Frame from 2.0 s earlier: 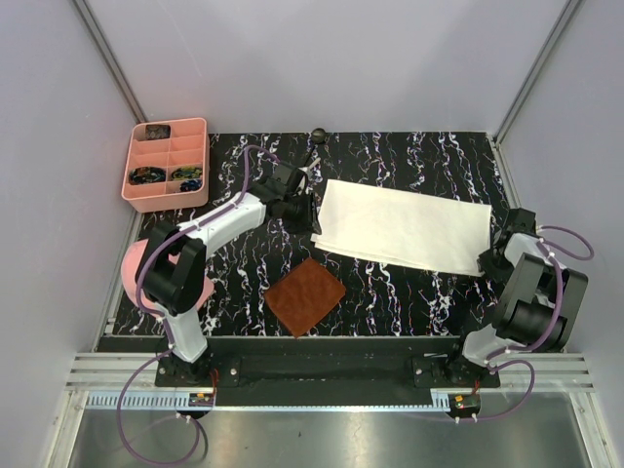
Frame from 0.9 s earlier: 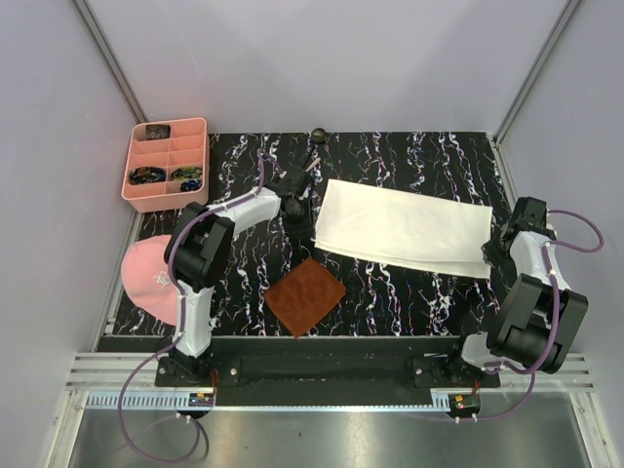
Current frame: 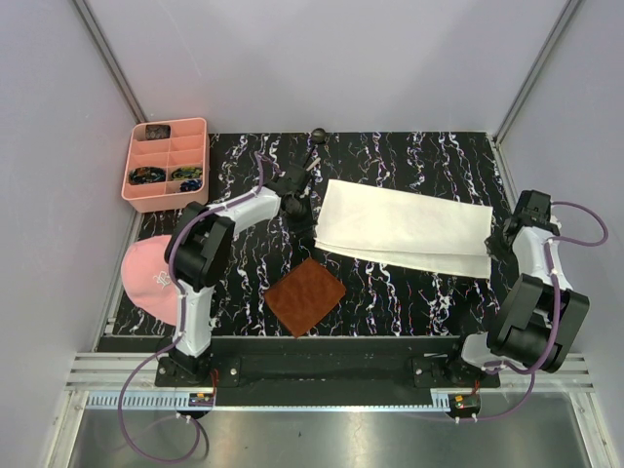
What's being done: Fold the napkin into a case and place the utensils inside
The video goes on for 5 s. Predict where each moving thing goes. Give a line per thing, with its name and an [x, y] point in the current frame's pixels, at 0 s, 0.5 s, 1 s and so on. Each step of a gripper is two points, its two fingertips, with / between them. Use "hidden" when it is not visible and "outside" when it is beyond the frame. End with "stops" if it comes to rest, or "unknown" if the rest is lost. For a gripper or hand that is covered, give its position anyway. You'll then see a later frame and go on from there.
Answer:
robot's left gripper: [316, 235]/[316, 235] [322, 241]/[322, 241] [321, 242]/[321, 242] [317, 252]/[317, 252] [320, 257]/[321, 257] [319, 240]/[319, 240] [338, 241]/[338, 241] [326, 205]/[326, 205] [320, 176]/[320, 176] [319, 177]/[319, 177] [317, 211]/[317, 211]
robot's right gripper: [491, 254]/[491, 254] [491, 258]/[491, 258] [493, 264]/[493, 264] [499, 269]/[499, 269] [494, 280]/[494, 280] [497, 259]/[497, 259] [483, 259]/[483, 259] [471, 242]/[471, 242] [493, 197]/[493, 197] [495, 194]/[495, 194] [489, 220]/[489, 220]

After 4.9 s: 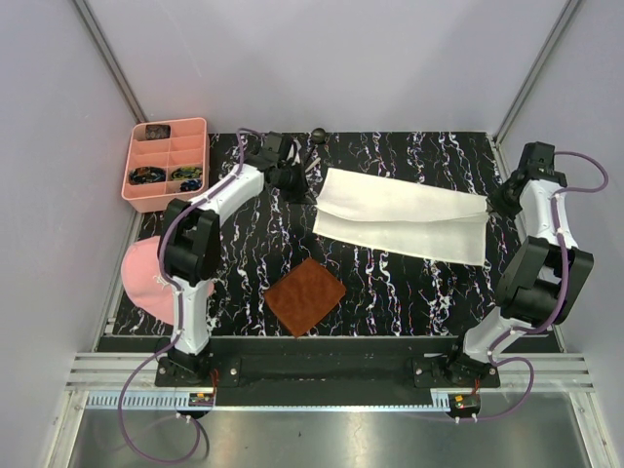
robot's left gripper: [316, 202]/[316, 202] [315, 230]/[315, 230] [318, 218]/[318, 218] [323, 180]/[323, 180] [319, 182]/[319, 182] [315, 219]/[315, 219] [317, 236]/[317, 236] [312, 239]/[312, 239] [309, 238]/[313, 237] [312, 223]/[321, 221] [325, 222]/[332, 221]
robot's right gripper: [491, 213]/[491, 213] [488, 239]/[488, 239] [490, 231]/[490, 231] [505, 189]/[505, 189] [503, 193]/[503, 193] [493, 223]/[493, 223] [494, 247]/[494, 247] [489, 255]/[489, 255] [481, 260]/[489, 267] [480, 238]/[500, 256] [473, 224]/[494, 237]

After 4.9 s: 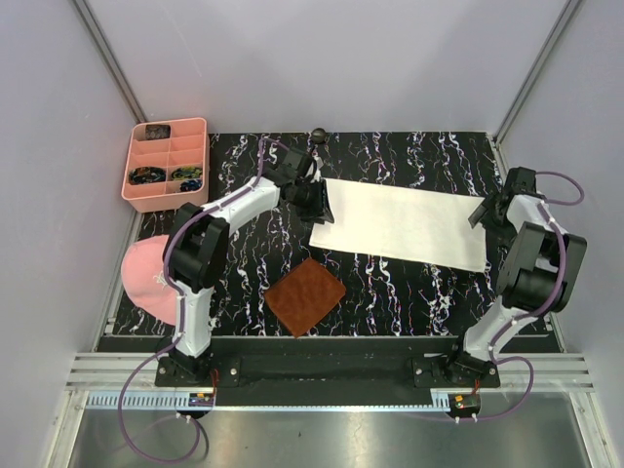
white cloth napkin: [401, 224] [401, 224] [398, 223] [400, 224] [401, 224] [388, 223] [372, 222] [368, 222] stops
robot's left gripper: [326, 222]/[333, 220] [323, 222]/[330, 220] [325, 213]/[331, 210] [348, 217]/[350, 216] [363, 227]/[364, 227] [375, 237]/[376, 237] [326, 213]/[327, 212] [324, 226]/[325, 225] [323, 230]/[324, 229] [323, 230]/[324, 230] [318, 228]/[323, 226]
robot's right gripper: [475, 227]/[497, 244] [471, 223]/[487, 232] [474, 224]/[476, 225] [477, 219]/[477, 219] [469, 206]/[469, 206] [435, 202]/[435, 202] [390, 201]/[390, 201] [361, 205]/[361, 205] [353, 208]/[353, 208] [345, 206]/[345, 206] [336, 204]/[346, 208]

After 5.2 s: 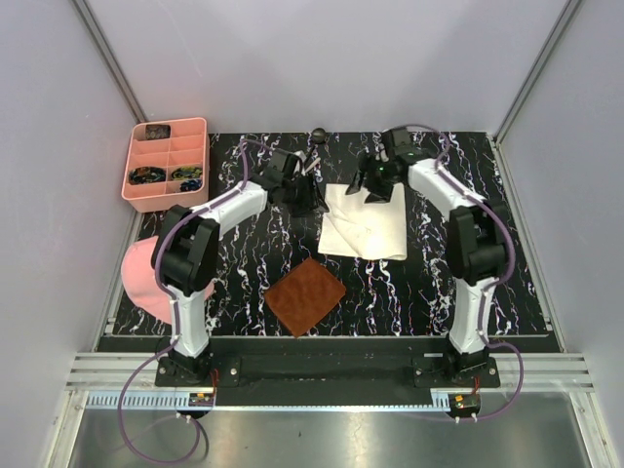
white cloth napkin: [364, 221] [364, 221] [364, 222] [364, 222] [364, 222] [371, 221] [375, 223] [372, 223] [378, 221] [393, 215] [392, 216]
robot's left gripper: [317, 214]/[328, 210] [325, 221]/[328, 220] [314, 232]/[316, 232] [302, 227]/[308, 225] [333, 223]/[337, 223] [341, 241]/[345, 240] [379, 262]/[392, 260] [321, 201]/[331, 199] [316, 203]/[328, 200] [337, 212]/[352, 209] [338, 226]/[353, 223]
robot's right gripper: [348, 194]/[365, 201] [366, 224]/[375, 228] [346, 231]/[358, 237] [325, 232]/[341, 239] [366, 240]/[375, 244] [395, 243]/[402, 246] [403, 210]/[419, 217] [361, 238]/[368, 241] [377, 244]/[379, 245] [405, 217]/[424, 224] [420, 240]/[442, 254]

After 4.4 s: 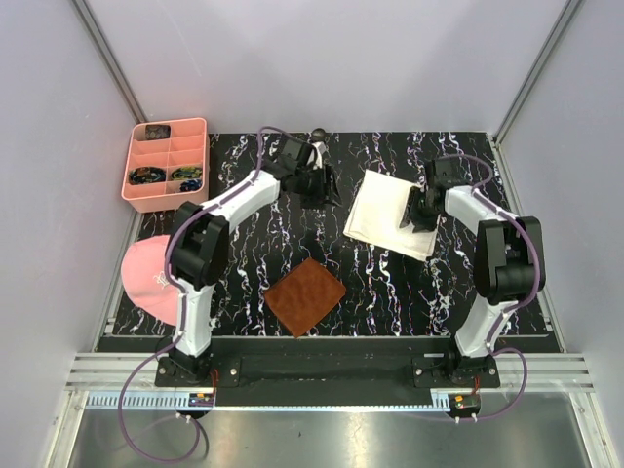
robot's left gripper: [327, 208]/[342, 205] [336, 225]/[351, 223] [341, 228]/[356, 225] [342, 238]/[347, 237] [338, 235]/[350, 232] [337, 231]/[348, 228] [337, 231]/[348, 228] [337, 231]/[348, 229] [338, 232]/[349, 229] [344, 230]/[354, 228] [347, 232]/[353, 231]
robot's right gripper: [402, 227]/[414, 230] [420, 233]/[443, 246] [418, 246]/[439, 260] [424, 250]/[435, 258] [426, 248]/[436, 255] [424, 250]/[428, 252] [421, 251]/[422, 252] [427, 246]/[427, 246] [431, 247]/[431, 247] [432, 251]/[432, 251] [434, 252]/[434, 252]

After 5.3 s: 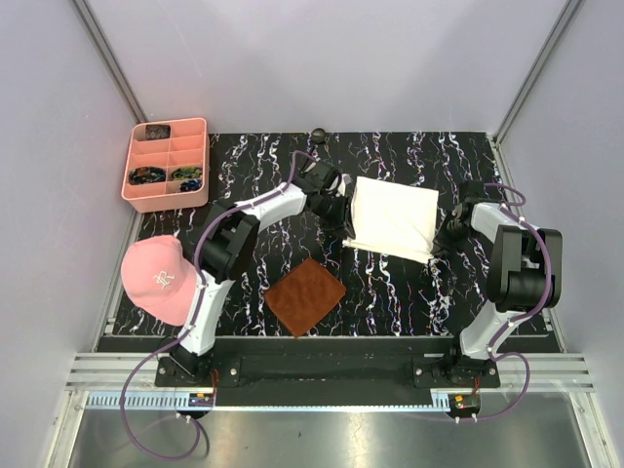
robot's left gripper: [348, 238]/[355, 237] [350, 241]/[356, 240] [353, 240]/[353, 240] [354, 241]/[354, 241] [355, 241]/[355, 241] [356, 238]/[356, 238] [355, 211]/[355, 211] [350, 224]/[350, 224] [349, 233]/[349, 233] [336, 231]/[346, 229] [350, 232]/[352, 232]
robot's right gripper: [434, 253]/[434, 253] [434, 253]/[434, 253] [431, 250]/[435, 252] [427, 254]/[438, 261] [431, 257]/[436, 260] [433, 255]/[433, 255] [434, 231]/[434, 231] [428, 246]/[428, 246] [427, 251]/[427, 251] [425, 248]/[432, 253] [423, 250]/[425, 251]

